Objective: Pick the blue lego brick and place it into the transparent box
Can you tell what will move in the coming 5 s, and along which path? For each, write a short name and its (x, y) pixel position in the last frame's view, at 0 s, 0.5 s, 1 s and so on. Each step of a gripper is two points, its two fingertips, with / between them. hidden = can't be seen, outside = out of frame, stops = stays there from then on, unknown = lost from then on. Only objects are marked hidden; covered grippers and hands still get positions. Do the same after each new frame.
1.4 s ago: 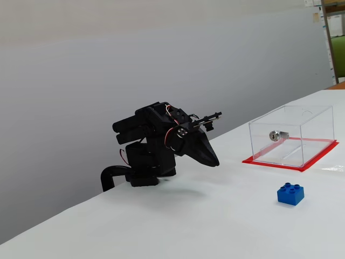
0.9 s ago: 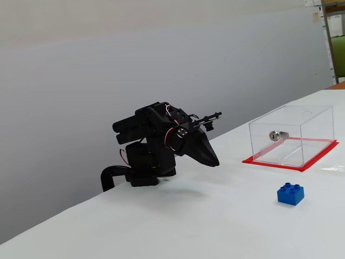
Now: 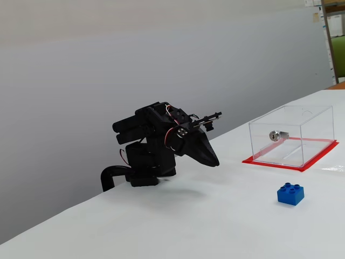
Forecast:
black gripper: (215, 166)/(218, 165) (215, 166)/(218, 165) (215, 166)/(218, 165) (215, 166)/(218, 165) (215, 166)/(218, 165) (215, 166)/(218, 165) (215, 166)/(219, 164) (218, 165)/(221, 164) (220, 165)/(223, 164) (227, 153)/(231, 151) (236, 138)/(239, 136)

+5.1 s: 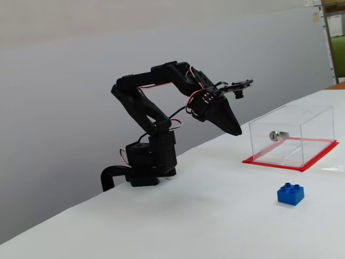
blue lego brick: (291, 194) (291, 194) (291, 194) (291, 194) (291, 194) (291, 194) (292, 191) (295, 185) (302, 142) (293, 94) (294, 75)
black gripper: (237, 135)/(241, 133) (245, 151)/(255, 145) (252, 167)/(268, 156) (262, 179)/(279, 166) (273, 190)/(288, 177) (281, 199)/(295, 185) (285, 200)/(297, 186) (290, 192)/(299, 179) (300, 148)/(306, 136) (291, 99)/(296, 89) (295, 77)/(297, 71)

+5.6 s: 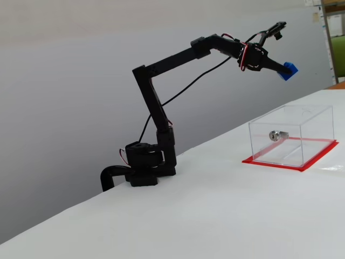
blue lego brick: (287, 71) (284, 81) (287, 93) (299, 137) (296, 138) (294, 139) stops
black gripper: (291, 72)/(291, 70) (288, 82)/(288, 81) (288, 84)/(287, 82) (289, 83)/(286, 81) (285, 77)/(283, 75) (281, 71)/(280, 68) (266, 76)/(267, 74) (236, 98)/(239, 95) (225, 124)/(229, 121) (222, 151)/(226, 148) (216, 162)/(221, 160)

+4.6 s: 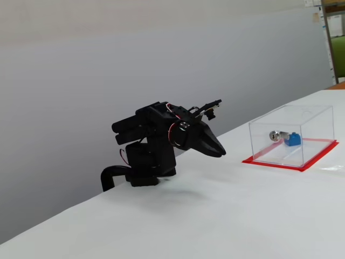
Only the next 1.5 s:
black gripper: (221, 156)/(225, 154) (215, 164)/(220, 161) (213, 167)/(218, 165) (213, 167)/(218, 165)

